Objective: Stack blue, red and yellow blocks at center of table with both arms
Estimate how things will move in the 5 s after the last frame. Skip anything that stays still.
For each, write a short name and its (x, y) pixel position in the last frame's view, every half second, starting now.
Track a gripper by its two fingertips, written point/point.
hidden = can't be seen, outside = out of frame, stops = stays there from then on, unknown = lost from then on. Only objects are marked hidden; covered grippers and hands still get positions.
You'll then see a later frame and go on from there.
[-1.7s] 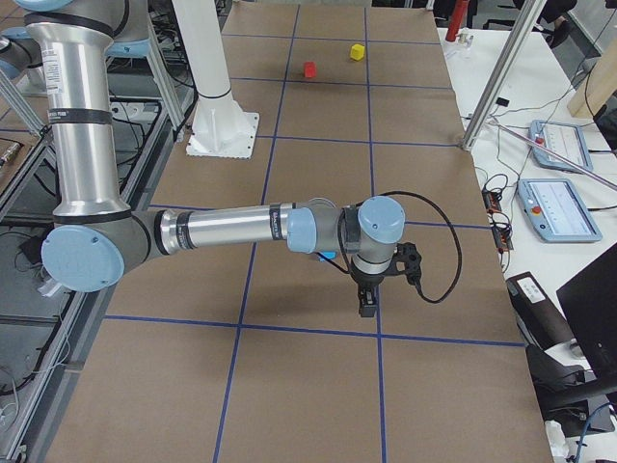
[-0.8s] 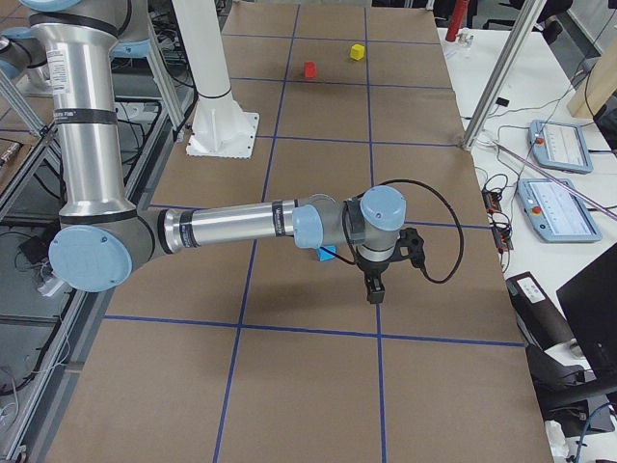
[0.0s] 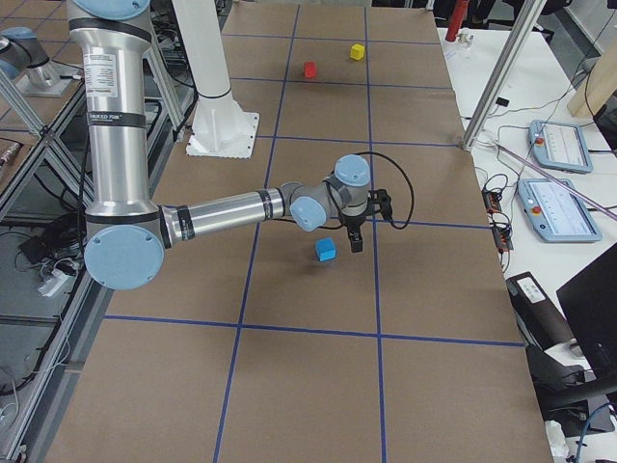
blue block: (326, 250) (326, 250) (327, 248) (339, 228) (351, 204) (358, 161) (350, 150) (343, 140) (339, 136) stops
robot's left gripper: outside outside outside outside outside outside outside outside outside (361, 0)/(356, 8) (349, 22)/(349, 31)
robot's right gripper: (349, 225)/(355, 250) (335, 230)/(341, 254) (325, 237)/(331, 259) (325, 240)/(329, 253) (350, 199)/(353, 210) (357, 155)/(359, 164) (348, 130)/(348, 138) (340, 130)/(340, 138) (347, 122)/(346, 137) (377, 125)/(377, 142) (401, 163)/(408, 183)

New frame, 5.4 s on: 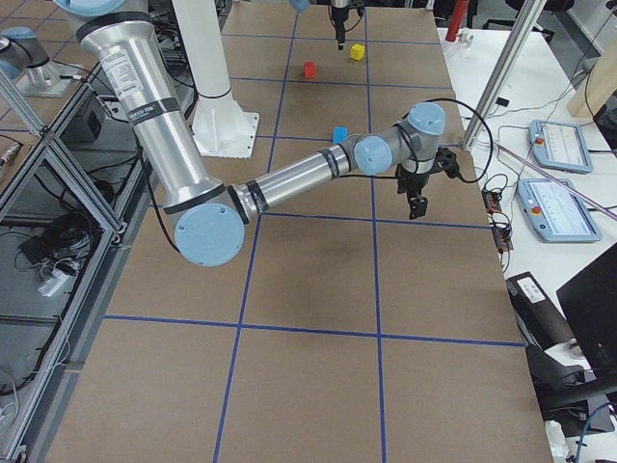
red block: (309, 69) (309, 69) (309, 69) (309, 69) (309, 69) (316, 77) (326, 88) (333, 100) (337, 112) (340, 122) (340, 123)
robot's left gripper: (334, 43)/(336, 54) (318, 56)/(320, 66) (309, 62)/(310, 72) (308, 66)/(309, 76) (309, 72)/(310, 78) (312, 76)/(312, 82) (323, 87)/(323, 93) (339, 107)/(339, 114) (343, 117)/(342, 125) (341, 123)/(339, 131) (341, 124)/(339, 132)
robot's right gripper: (401, 196)/(412, 219) (396, 210)/(409, 235) (395, 213)/(407, 238) (395, 213)/(407, 238) (395, 213)/(407, 238) (393, 216)/(405, 241) (385, 234)/(395, 260) (379, 249)/(390, 277) stops

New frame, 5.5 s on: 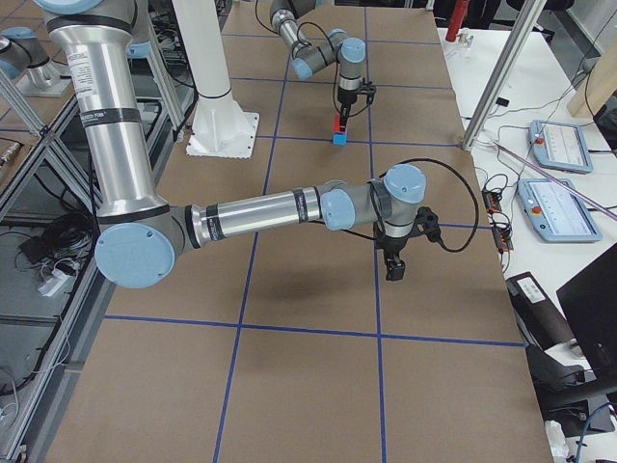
robot's left gripper: (341, 126)/(339, 133) (342, 126)/(340, 133) (342, 127)/(340, 134) (343, 128)/(341, 135) (344, 128)/(342, 136) (345, 121)/(341, 134) (348, 92)/(344, 104) (357, 50)/(350, 59) (361, 29)/(351, 35) (362, 40)/(354, 46) (357, 53)/(349, 60)

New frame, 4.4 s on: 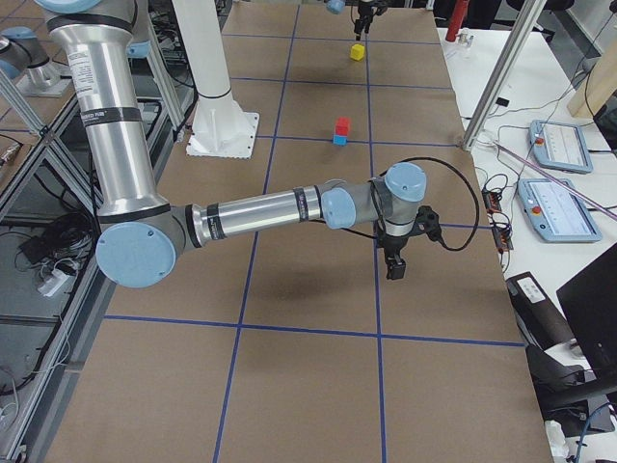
yellow block: (358, 52) (359, 52) (360, 51) (361, 51) (356, 70) (351, 91) (346, 106) (344, 111) (343, 114) stops
robot's left gripper: (362, 36)/(354, 43) (357, 52)/(350, 58) (354, 58)/(350, 63) (360, 55)/(355, 60) (358, 66)/(357, 72) (348, 96)/(348, 104) (344, 110)/(343, 118) (343, 113)/(341, 121) stops

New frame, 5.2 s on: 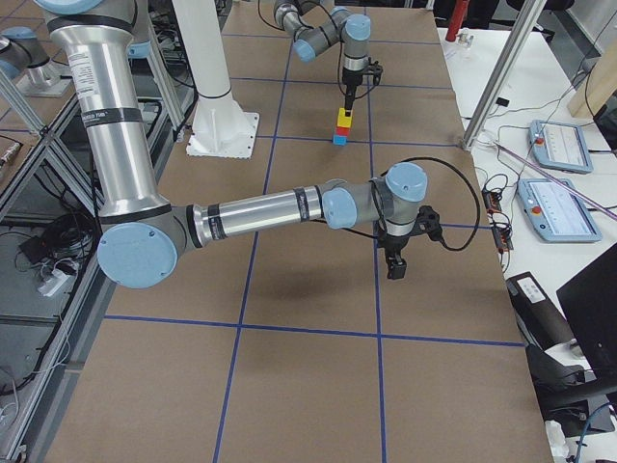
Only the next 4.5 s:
robot's left gripper: (347, 105)/(344, 118) (352, 67)/(347, 78) (358, 25)/(350, 34) outside/(347, 1) outside outside stops
robot's right gripper: (381, 248)/(391, 276) (380, 251)/(390, 280) (369, 277)/(379, 308) (343, 304)/(350, 339) (346, 297)/(350, 333) (348, 294)/(351, 330) stops

